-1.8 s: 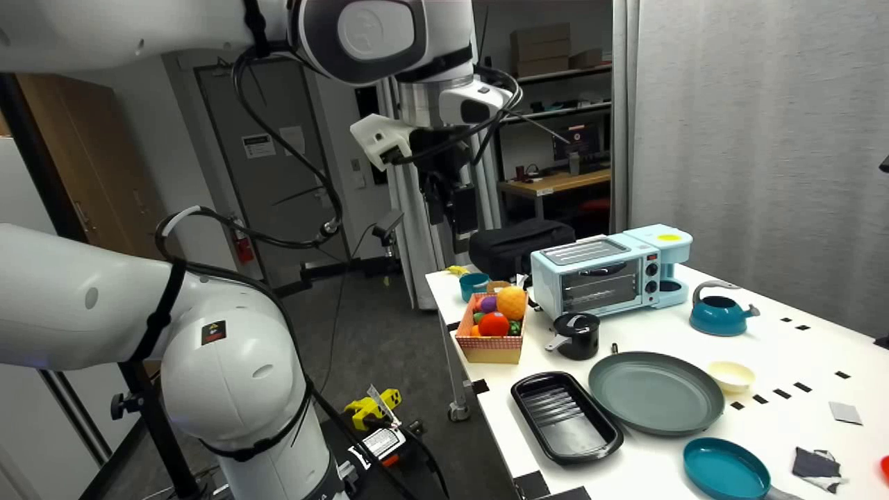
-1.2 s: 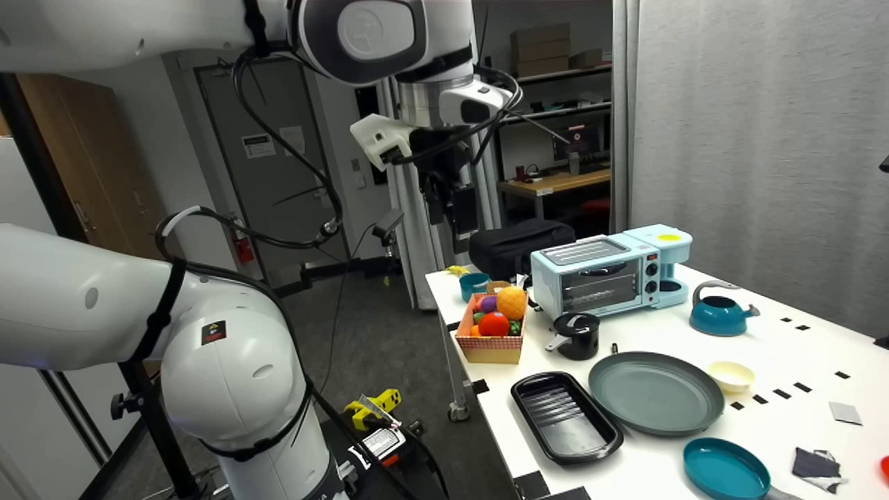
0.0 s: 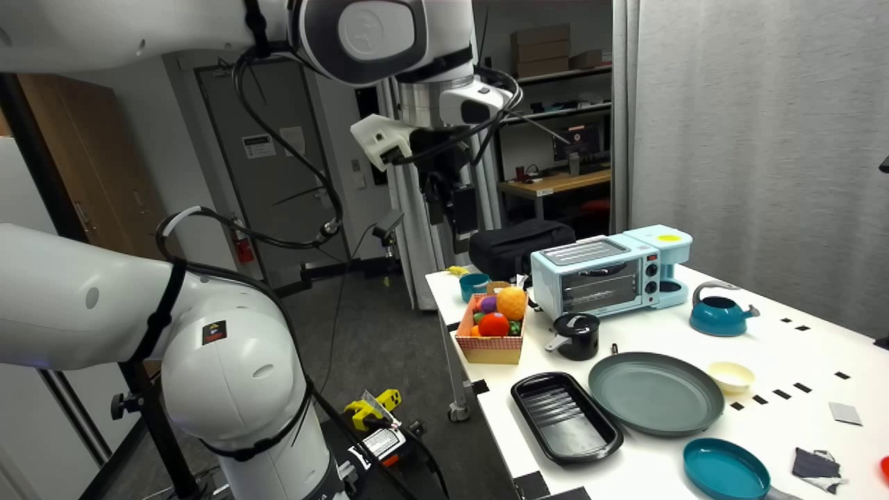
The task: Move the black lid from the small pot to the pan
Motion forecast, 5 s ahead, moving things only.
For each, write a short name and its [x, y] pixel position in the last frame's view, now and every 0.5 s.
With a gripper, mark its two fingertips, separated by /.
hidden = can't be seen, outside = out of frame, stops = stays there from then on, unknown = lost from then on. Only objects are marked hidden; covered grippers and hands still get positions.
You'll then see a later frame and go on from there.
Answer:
gripper: [462, 250]/[440, 224] [462, 251]/[439, 226] [471, 269]/[447, 245] [501, 301]/[472, 278] [515, 314]/[484, 295] [516, 315]/[485, 296] [515, 316]/[485, 296] [523, 319]/[491, 301] [548, 318]/[516, 305] [570, 316]/[539, 304] [578, 314]/[549, 303]

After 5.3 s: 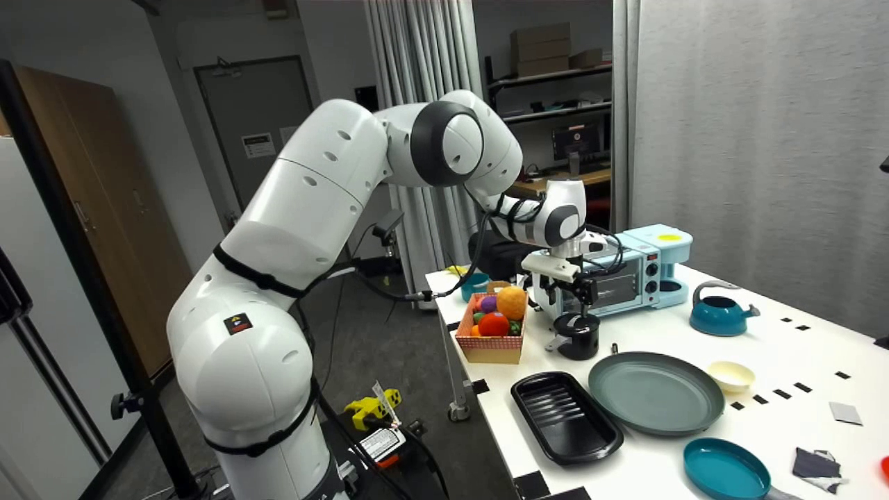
black-knobbed glass lid: [575, 324] [575, 324] [577, 321] [581, 316] [585, 310] [613, 298] [648, 290] [679, 295] [701, 310] [707, 335] [712, 361]
gripper: [584, 314]/[554, 303] [593, 320]/[564, 311] [588, 320]/[571, 314] [583, 316]/[578, 315] [589, 307]/[584, 305] [615, 292]/[610, 290] [656, 286]/[650, 284] [681, 287]/[675, 285] [714, 305]/[707, 302] [712, 340]/[705, 336] [706, 363]/[699, 359]

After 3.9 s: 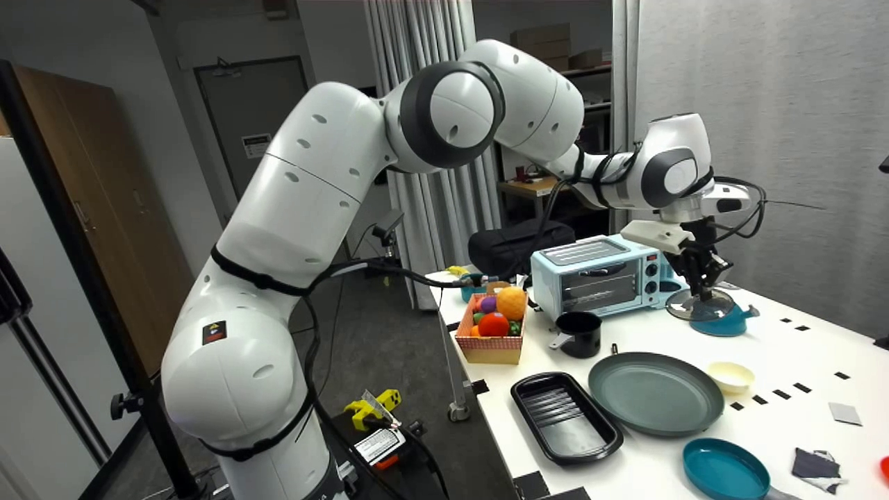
black-knobbed glass lid: [700, 303] [705, 328] [711, 354] [716, 379] [731, 405] [735, 434] [737, 464] [724, 466] [707, 453] [698, 446] [706, 445]
gripper: [707, 299]/[700, 296] [715, 330]/[708, 326] [704, 359]/[698, 355] [723, 375]/[716, 370] [741, 401]/[733, 395] [739, 428]/[731, 422] [744, 458]/[735, 451] [732, 467]/[723, 460] [712, 449]/[704, 443] [702, 440]/[694, 434] [710, 436]/[703, 430]

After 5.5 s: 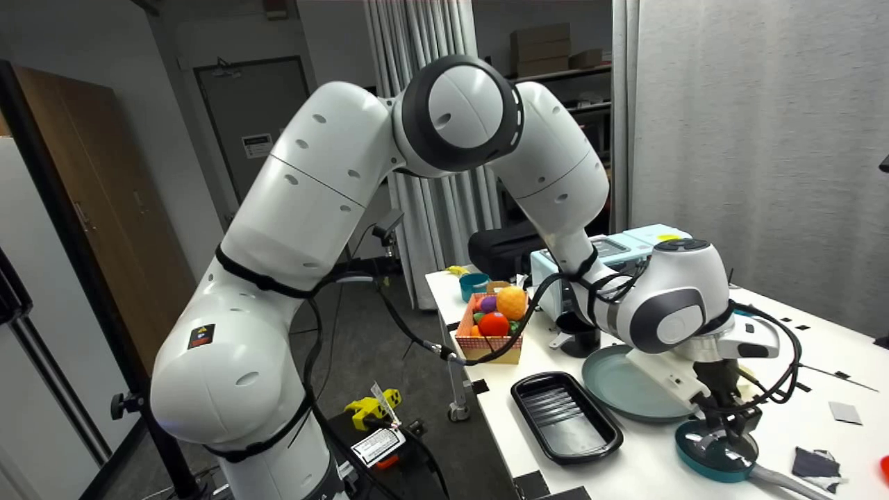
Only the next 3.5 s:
gripper: [733, 441]/[715, 427] [756, 441]/[712, 409] [727, 391]/[685, 364] [684, 322]/[647, 302] [663, 272]/[627, 256] [657, 248]/[620, 233] stops

